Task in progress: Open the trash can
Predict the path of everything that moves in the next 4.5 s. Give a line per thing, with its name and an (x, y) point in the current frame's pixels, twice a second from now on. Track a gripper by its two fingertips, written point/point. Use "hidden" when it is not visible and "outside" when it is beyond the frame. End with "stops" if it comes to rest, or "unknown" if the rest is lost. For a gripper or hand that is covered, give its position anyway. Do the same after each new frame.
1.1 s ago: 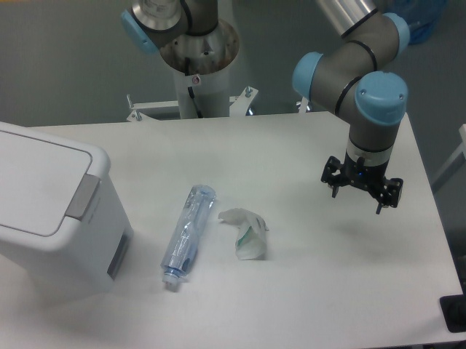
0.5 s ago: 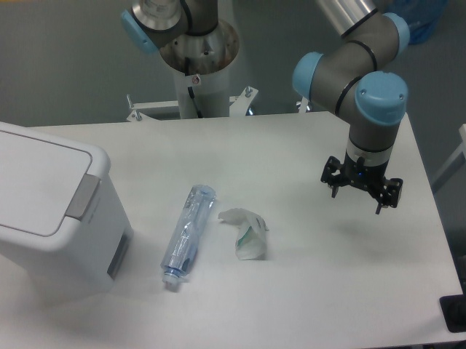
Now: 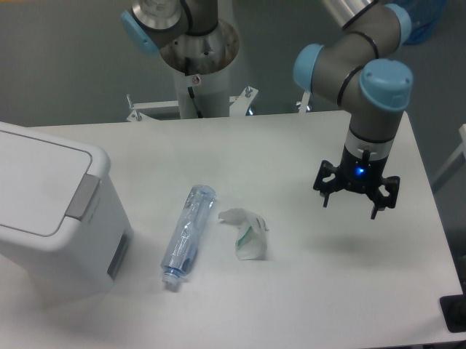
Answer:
white trash can lid: (36, 182) (36, 182) (36, 182) (36, 182) (36, 182) (23, 151) (7, 113) hidden hidden hidden
gripper: (374, 215)/(331, 203) (343, 231)/(294, 226) (244, 229)/(190, 218) (158, 228)/(103, 208) (149, 225)/(96, 205) (137, 223)/(85, 203) (137, 224)/(86, 203) (182, 223)/(127, 206) (309, 219)/(257, 210) (369, 213)/(321, 202)

